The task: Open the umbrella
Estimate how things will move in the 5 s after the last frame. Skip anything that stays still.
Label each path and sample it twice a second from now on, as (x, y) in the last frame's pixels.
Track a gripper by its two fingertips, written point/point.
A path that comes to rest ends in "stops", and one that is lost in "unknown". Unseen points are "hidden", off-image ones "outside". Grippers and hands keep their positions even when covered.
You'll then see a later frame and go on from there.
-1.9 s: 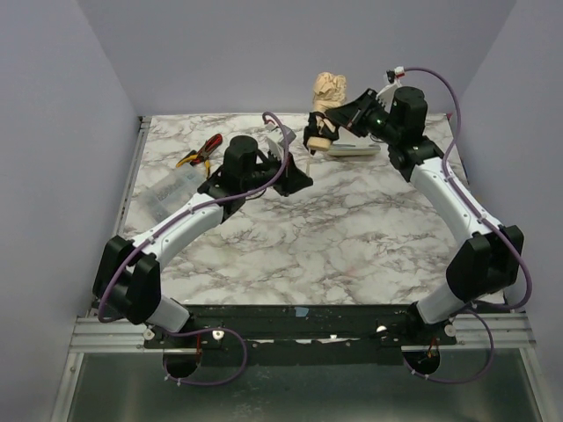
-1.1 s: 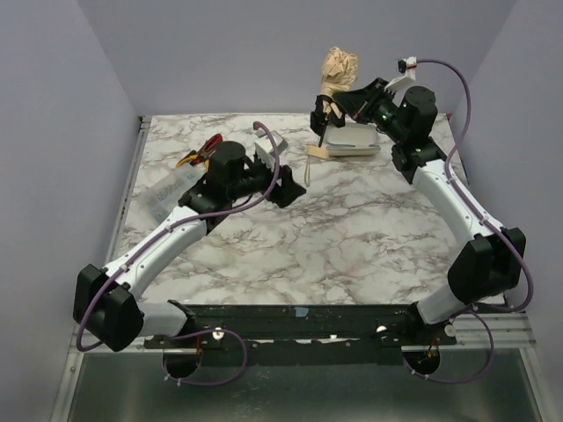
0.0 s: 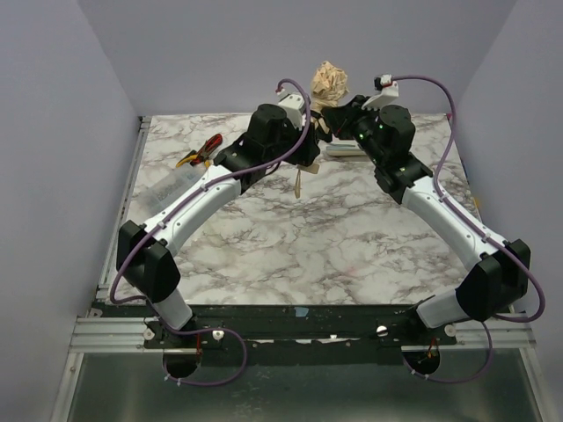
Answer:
beige and black folding umbrella: (324, 107) (330, 97) (340, 75) (340, 74) (337, 77) (326, 103) (314, 137) (312, 157) (321, 176) (323, 187) (321, 189)
robot's left gripper: (303, 146)/(319, 151) (304, 174)/(314, 177) (295, 196)/(305, 200) (296, 196)/(306, 200) (300, 192)/(313, 197) (299, 151)/(324, 174) (272, 151)/(289, 174) (274, 159)/(292, 170) (272, 168)/(286, 191) (292, 177)/(306, 205) (298, 191)/(302, 199)
robot's right gripper: (326, 109)/(328, 109) (333, 100)/(335, 100) (347, 70)/(349, 70) (347, 69)/(349, 69) (346, 62)/(348, 63) (331, 107)/(333, 107) (315, 141)/(316, 140) (317, 155)/(318, 153) (327, 174)/(327, 172) (315, 193)/(315, 191) (317, 192)/(317, 190)

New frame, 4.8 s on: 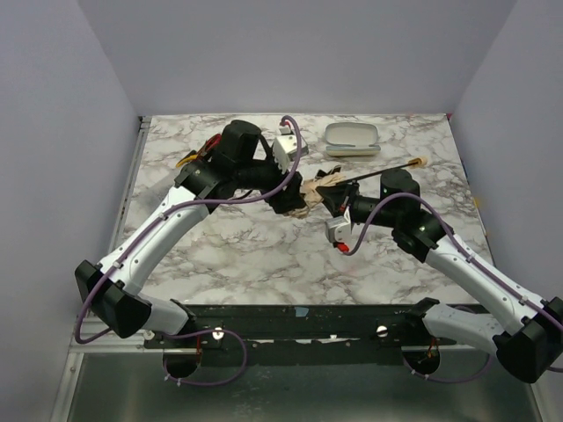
beige and black folding umbrella: (324, 188) (318, 191) (299, 178) (301, 195) (301, 204) (304, 207) (301, 210) (297, 220) (295, 217) (295, 212) (293, 211)
robot's left gripper: (293, 183)/(304, 202) (298, 190)/(300, 193) (279, 181)/(281, 185) (285, 198)/(286, 203) (286, 208)/(286, 212) (272, 183)/(278, 209) (287, 198)/(288, 212) (296, 201)/(296, 214) (297, 205)/(297, 210) (298, 203)/(298, 203) (286, 180)/(286, 181)
robot's right gripper: (316, 193)/(316, 190) (318, 199)/(318, 180) (318, 201)/(329, 163) (312, 208)/(316, 170) (311, 215)/(313, 197) (316, 211)/(316, 210) (315, 211)/(315, 209) (307, 218)/(307, 216) (306, 217)/(305, 216) (307, 214)/(307, 212) (308, 213)/(308, 211)

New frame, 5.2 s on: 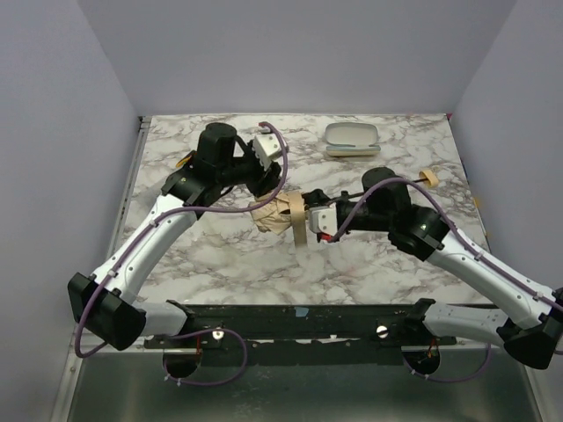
beige and black folding umbrella: (292, 211) (314, 171) (294, 198) (291, 204) (291, 197) (288, 162) (277, 137) (291, 137) (299, 141) (316, 152) (339, 168)
robot's left gripper: (277, 168)/(285, 181) (238, 135)/(260, 158) (282, 177)/(278, 212) (291, 185)/(282, 207) (285, 191)/(282, 202) (273, 167)/(276, 180) (268, 143)/(274, 150) (284, 142)/(288, 148) (291, 145)/(294, 152) (284, 141)/(295, 160) (225, 136)/(252, 153)
robot's right gripper: (306, 209)/(306, 207) (321, 173)/(322, 172) (301, 195)/(301, 194) (298, 204)/(299, 204) (294, 189)/(300, 179) (336, 52)/(362, 34) (334, 98)/(357, 82) (309, 100)/(319, 86) (296, 99)/(299, 94) (294, 100)/(295, 99) (317, 132)/(318, 131)

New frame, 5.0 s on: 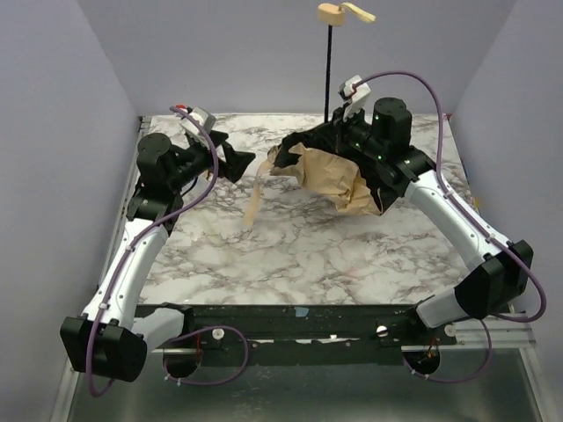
beige and black folding umbrella: (340, 168) (329, 171) (326, 177) (321, 178) (313, 182) (305, 192) (304, 195) (302, 196) (296, 205) (295, 219) (290, 220)
robot's left gripper: (227, 135)/(254, 152) (244, 154)/(262, 179) (288, 176)/(289, 213) (282, 229)/(282, 229) (265, 240)/(261, 258) (283, 151)/(292, 176) (268, 159)/(280, 179) (267, 158)/(274, 177) (308, 186)/(308, 190) (318, 216)/(316, 224) (317, 186)/(317, 193)
robot's right gripper: (318, 128)/(319, 127) (315, 135)/(316, 134) (308, 140)/(309, 138) (310, 125)/(311, 123) (314, 116)/(315, 115) (307, 130)/(308, 129) (308, 131)/(309, 130) (308, 134)/(309, 133) (297, 141)/(298, 141) (291, 140)/(292, 139) (289, 140)/(290, 139)

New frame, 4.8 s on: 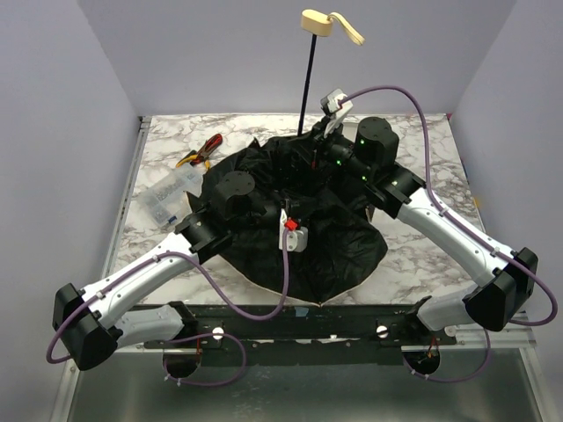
robot's left gripper: (316, 201)/(315, 209) (319, 175)/(320, 182) (331, 199)/(330, 208) (327, 205)/(322, 226) (296, 176)/(301, 203) (283, 155)/(290, 170) (288, 144)/(293, 152) (289, 145)/(293, 150) (285, 150)/(293, 160) (289, 152)/(295, 159) (288, 153)/(297, 162)
robot's right gripper: (291, 139)/(292, 138) (285, 144)/(286, 143) (283, 140)/(283, 140) (281, 142)/(282, 141) (284, 135)/(285, 134) (281, 140)/(282, 139) (280, 139)/(281, 138) (281, 139)/(282, 138) (281, 147)/(282, 146) (284, 144)/(285, 143) (287, 146)/(288, 145)

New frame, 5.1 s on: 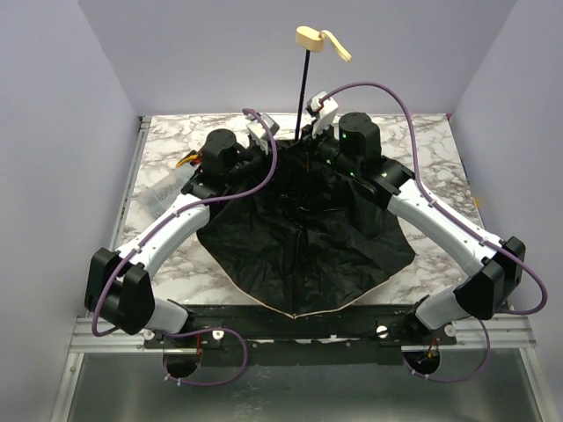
beige and black folding umbrella: (299, 226) (297, 225) (291, 238) (285, 251) (285, 247) (286, 247) (286, 247) (288, 241) (285, 226) (275, 205) (267, 185)
robot's left gripper: (288, 155)/(298, 164) (290, 157)/(297, 164) (288, 171)/(289, 172) (286, 193)/(287, 195) (286, 193)/(287, 194) (286, 182)/(287, 183) (285, 179)/(290, 186) (291, 158)/(296, 167) (287, 159)/(292, 166) (280, 146)/(288, 157) (280, 148)/(287, 157)
robot's right gripper: (288, 146)/(289, 145) (290, 144)/(291, 144) (284, 157)/(285, 156) (292, 104)/(301, 98) (292, 112)/(304, 105) (282, 124)/(302, 113) (274, 122)/(275, 121) (273, 121)/(274, 120) (268, 108)/(270, 107) (270, 99)/(271, 98) (273, 91)/(274, 90)

